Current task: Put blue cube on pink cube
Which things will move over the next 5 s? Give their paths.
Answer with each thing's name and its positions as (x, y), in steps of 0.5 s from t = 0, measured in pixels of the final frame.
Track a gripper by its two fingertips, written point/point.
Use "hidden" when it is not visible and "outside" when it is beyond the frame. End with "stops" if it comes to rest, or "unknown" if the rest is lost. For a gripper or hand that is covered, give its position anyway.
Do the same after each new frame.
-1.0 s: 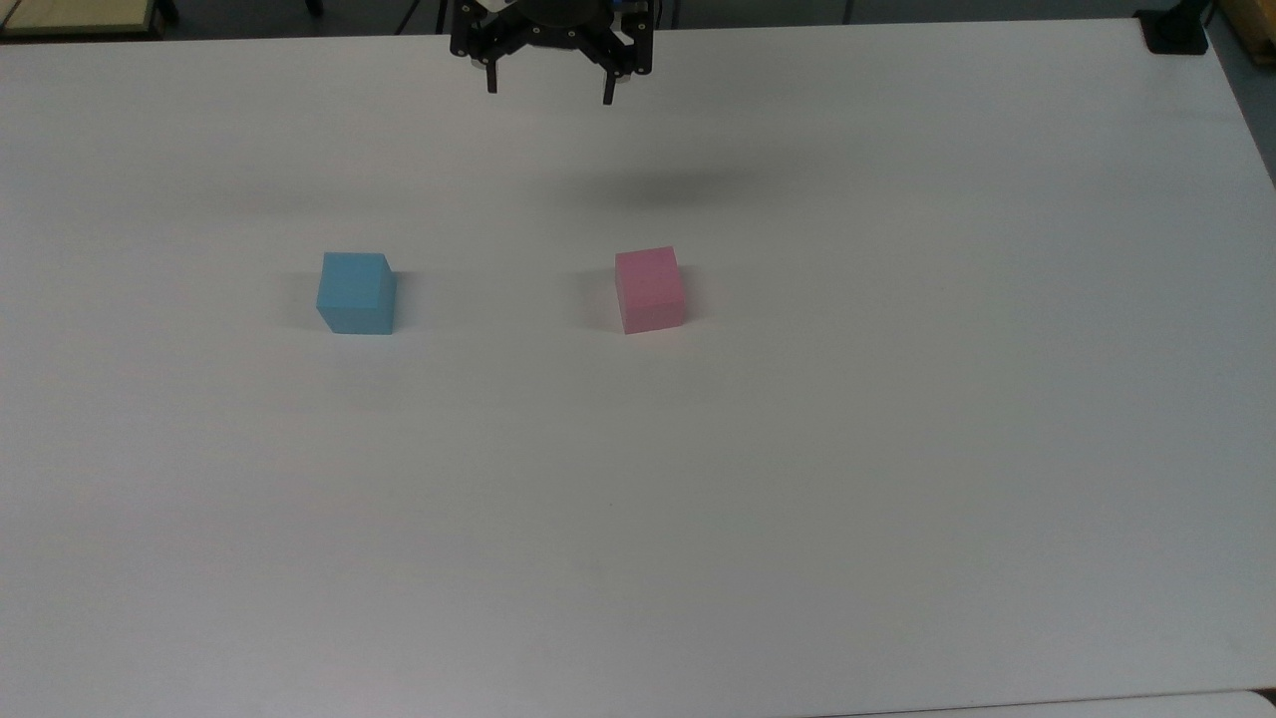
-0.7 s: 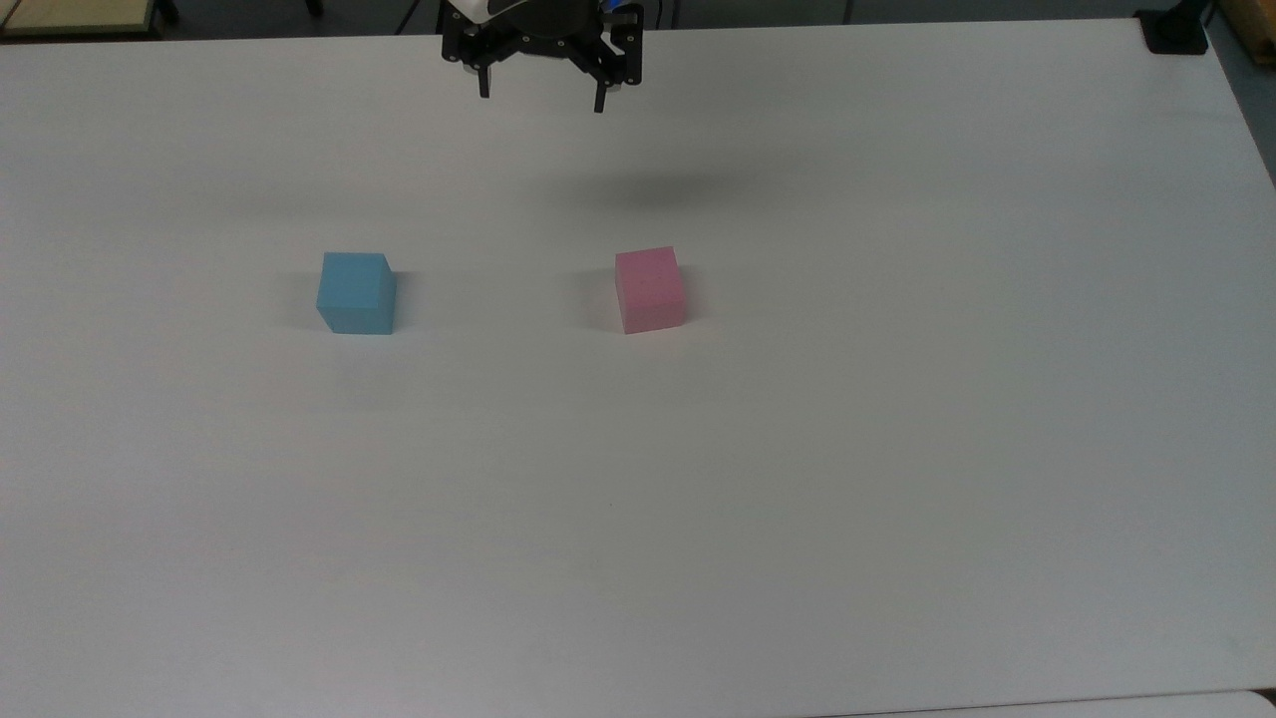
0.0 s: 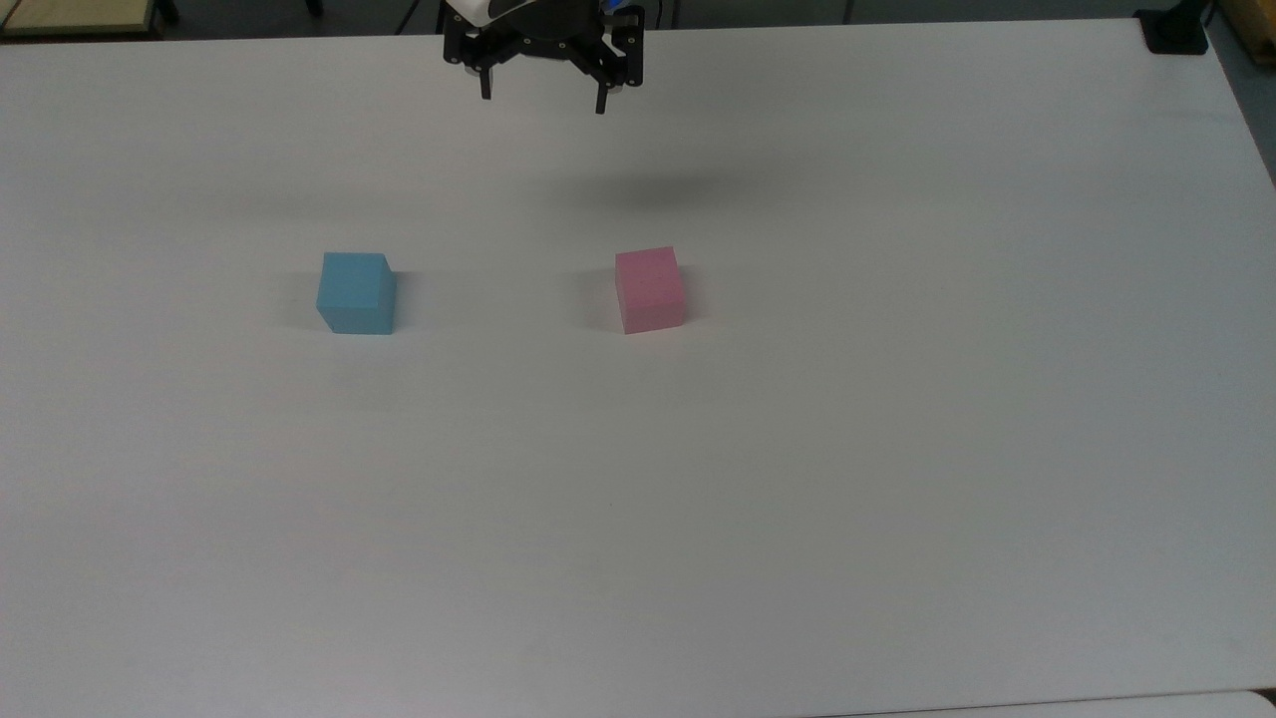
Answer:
blue cube: (357, 293) (357, 293) (357, 293) (357, 293) (357, 293) (357, 293) (357, 293) (357, 293) (357, 293) (347, 289) (324, 269)
gripper: (495, 92)/(600, 109) (498, 93)/(601, 110) (499, 94)/(602, 110) (499, 95)/(602, 111) (486, 104)/(589, 117) (316, 129)/(423, 139) (258, 171)/(363, 183) (282, 243)/(380, 251) (299, 286)/(388, 289) (309, 290)/(364, 291) (286, 262)/(346, 264)

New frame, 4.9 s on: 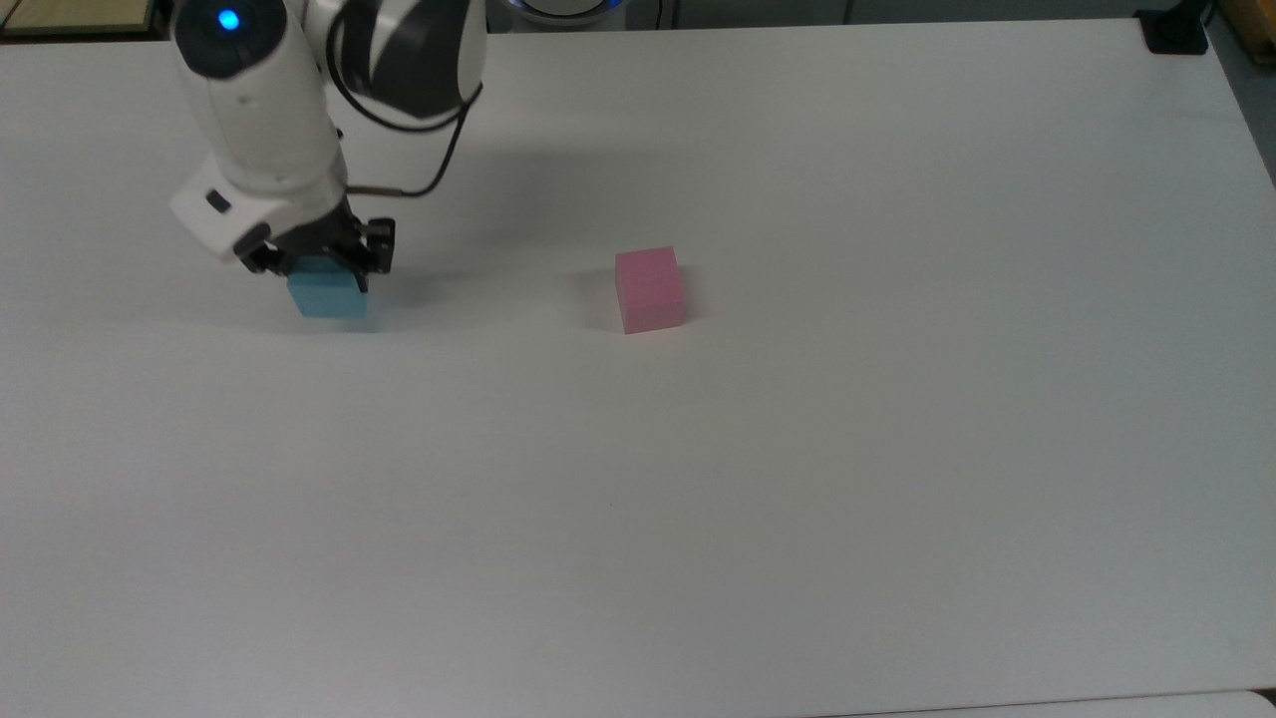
blue cube: (327, 277) (303, 195) (428, 215) (606, 204) (642, 205) (645, 232) (648, 257) stops
gripper: (289, 273)/(348, 274) (273, 195)/(342, 196) (394, 222)/(461, 221) (589, 218)/(654, 213) (610, 215)/(671, 210) (609, 243)/(665, 239) (611, 269)/(663, 266) (596, 276)/(680, 277) (590, 232)/(683, 238) (539, 134)/(644, 145) (439, 67)/(550, 81)

